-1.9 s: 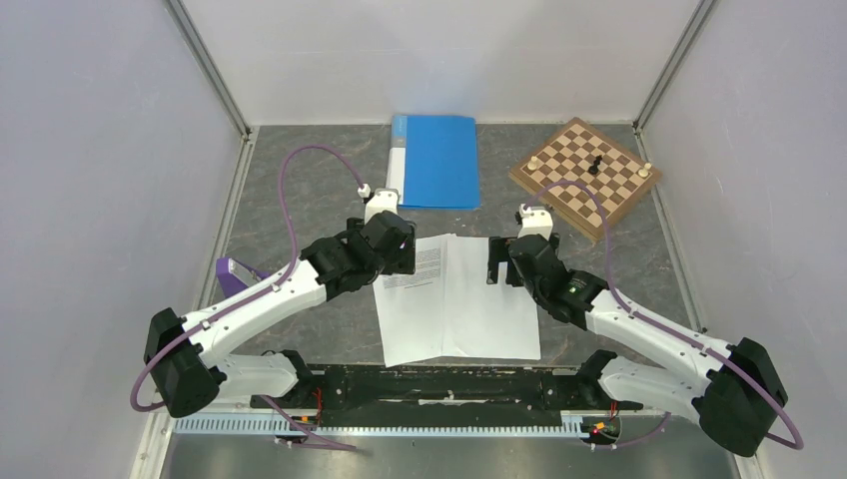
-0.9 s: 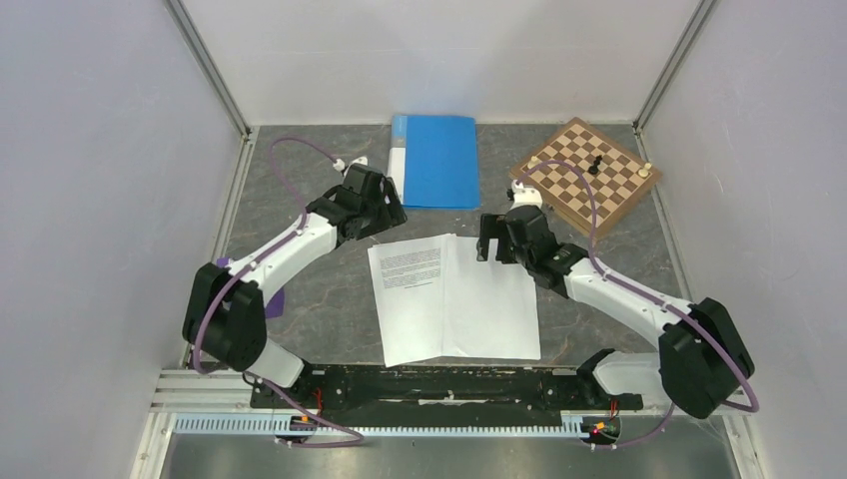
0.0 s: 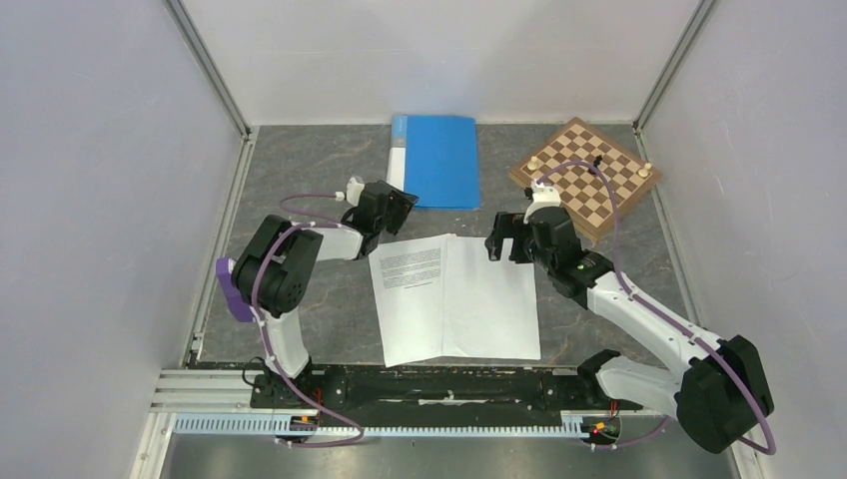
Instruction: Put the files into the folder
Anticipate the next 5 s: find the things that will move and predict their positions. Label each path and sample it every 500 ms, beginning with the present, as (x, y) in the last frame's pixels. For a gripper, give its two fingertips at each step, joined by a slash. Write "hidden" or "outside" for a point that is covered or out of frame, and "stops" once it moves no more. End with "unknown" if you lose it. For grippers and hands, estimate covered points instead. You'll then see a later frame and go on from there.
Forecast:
blue folder: (434, 161) (434, 161) (434, 161) (434, 160) (434, 160) (434, 160) (435, 159) (435, 159) (440, 164) (441, 181) (446, 195)
robot's left gripper: (405, 214)/(415, 197) (401, 208)/(408, 193) (402, 205)/(407, 192) (402, 203)/(405, 190) (399, 201)/(401, 188) (400, 199)/(402, 186) (401, 198)/(403, 186) (404, 194)/(405, 194) (408, 180)/(408, 180) (404, 195)/(404, 195) (406, 203)/(406, 203)
robot's right gripper: (487, 241)/(524, 240) (490, 243)/(526, 241) (491, 244)/(527, 242) (490, 246)/(526, 244) (490, 247)/(526, 245) (490, 250)/(526, 248) (491, 250)/(527, 248) (490, 252)/(526, 250) (483, 217)/(518, 220) (476, 200)/(504, 214) (467, 198)/(487, 214)

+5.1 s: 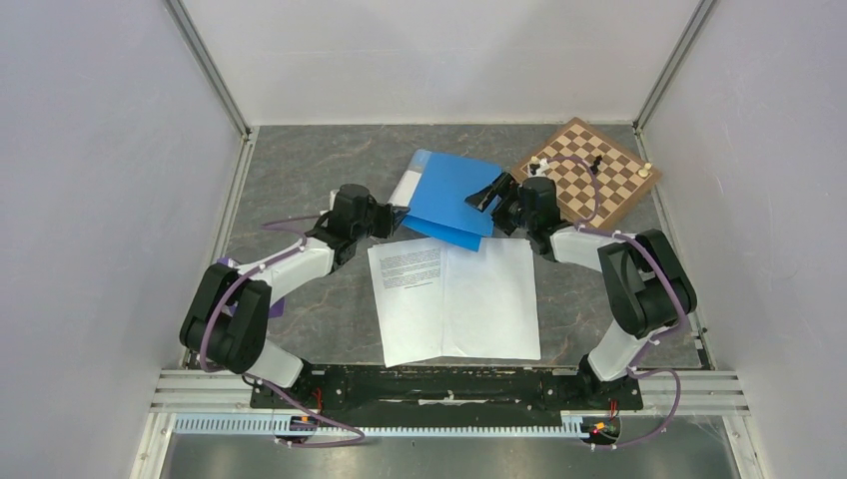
blue folder: (447, 198) (450, 210) (480, 235) (480, 254) (460, 274) (431, 279) (417, 278) (396, 293) (411, 286) (418, 284) (419, 284)
robot's left gripper: (407, 209)/(407, 209) (409, 230)/(409, 230) (408, 261)/(419, 248) (387, 234)/(403, 223) (354, 212)/(374, 200) (325, 196)/(347, 186) (351, 234)/(362, 230) (401, 246)/(412, 242) (410, 267)/(423, 265) (408, 266)/(422, 263) (414, 259)/(429, 256)
robot's right gripper: (468, 199)/(486, 215) (482, 216)/(482, 216) (491, 212)/(491, 212) (459, 229)/(463, 229) (384, 277)/(415, 263) (334, 314)/(364, 288) (349, 304)/(378, 276) (418, 261)/(453, 245) (464, 302)/(492, 290) (432, 297)/(462, 280) (426, 294)/(451, 278)

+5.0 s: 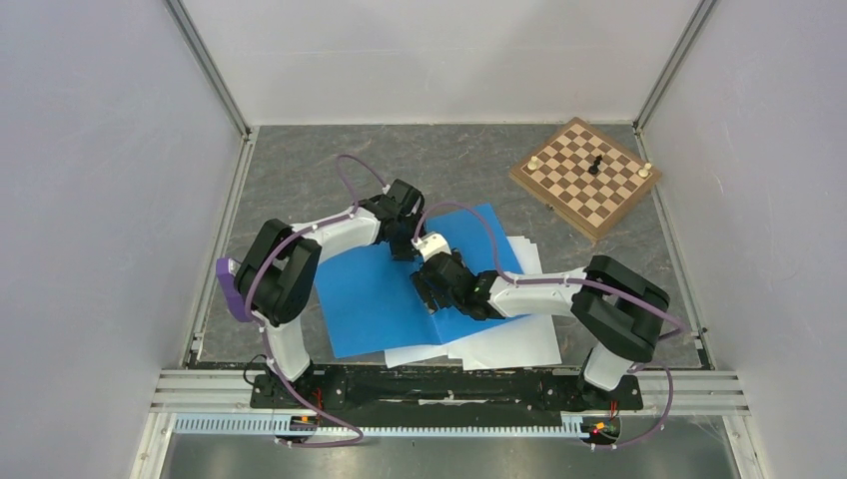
robot's left gripper: (414, 259)/(429, 255) (394, 258)/(410, 254) (373, 283)/(392, 275) (392, 259)/(413, 251) (396, 256)/(421, 244) stops
robot's right gripper: (428, 294)/(452, 279) (442, 289)/(462, 279) (440, 289)/(460, 280) (433, 297)/(463, 281) (430, 304)/(460, 284) (432, 292)/(462, 274) (438, 283)/(451, 278) (440, 288)/(449, 285) stops

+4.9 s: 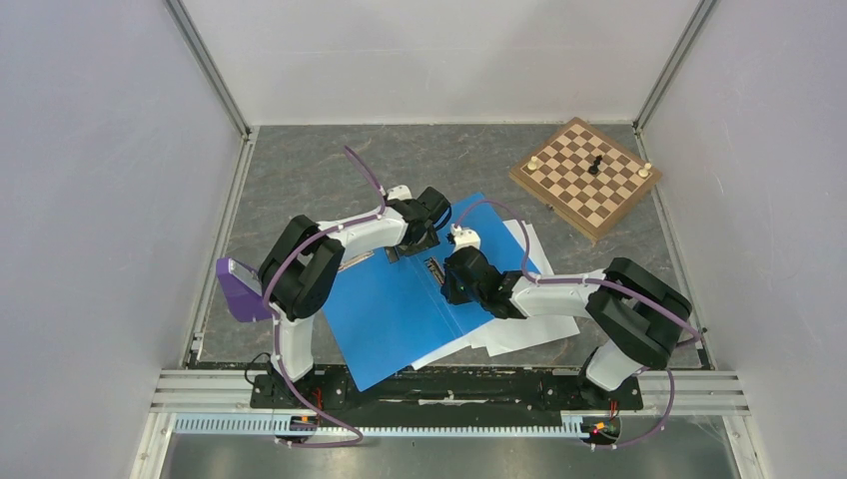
robot's left gripper: (396, 259)/(422, 249) (396, 260)/(423, 250) (397, 260)/(423, 251) (397, 260)/(423, 251) (397, 260)/(423, 251) (397, 260)/(423, 251) (397, 260)/(423, 251) (397, 260)/(424, 251) (400, 256)/(426, 249) (418, 232)/(446, 230) (405, 256)/(428, 253)
robot's right gripper: (445, 287)/(447, 287) (447, 286)/(449, 286) (449, 285)/(458, 284) (448, 282)/(456, 281) (448, 281)/(451, 281) (449, 282)/(453, 282) (450, 283)/(455, 282) (450, 281)/(459, 280) (446, 274)/(463, 271) (453, 265)/(472, 260) (450, 274)/(467, 266)

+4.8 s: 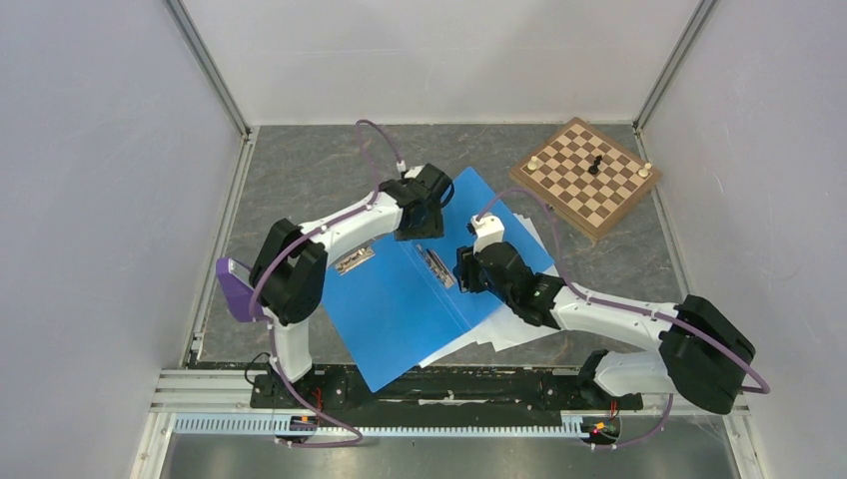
blue folder: (426, 281) (426, 282) (426, 279) (426, 278) (429, 270) (419, 241) (407, 218) stops
robot's left gripper: (410, 238)/(434, 236) (410, 261)/(432, 257) (417, 258)/(432, 255) (429, 256)/(444, 253) (436, 257)/(441, 257) (429, 227)/(429, 227) (410, 203)/(410, 203) (390, 218)/(417, 214) (431, 279)/(460, 278) (454, 291)/(482, 289) (460, 291)/(482, 289)
robot's right gripper: (455, 269)/(471, 263) (447, 272)/(465, 263) (452, 264)/(471, 254) (461, 258)/(481, 250) (474, 263)/(495, 255) (480, 265)/(501, 257) (485, 274)/(508, 267) (512, 267)/(549, 267) (536, 258)/(567, 270) (527, 263)/(557, 272) (513, 273)/(542, 280)

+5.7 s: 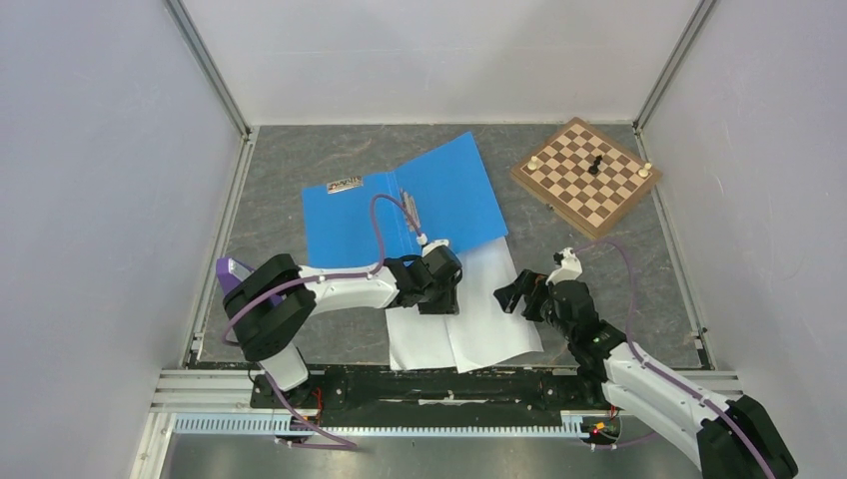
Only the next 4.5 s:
white paper sheets: (459, 304) (452, 308) (452, 308) (456, 307) (462, 307) (462, 307) (466, 306) (486, 313) (492, 314) (483, 314)
robot's left gripper: (443, 311)/(457, 311) (399, 305)/(426, 305) (370, 312)/(399, 307) (400, 312)/(428, 310) (388, 318)/(419, 317) (405, 304)/(435, 302) (417, 284)/(444, 282) (441, 300)/(467, 302) (428, 303)/(455, 306) (433, 305)/(459, 307)
robot's right gripper: (495, 294)/(523, 298) (497, 294)/(528, 299) (495, 295)/(527, 296) (483, 303)/(513, 302) (492, 299)/(525, 299) (479, 293)/(511, 290) (471, 296)/(503, 291) (492, 305)/(525, 304) (511, 300)/(546, 303) (492, 304)/(524, 303)

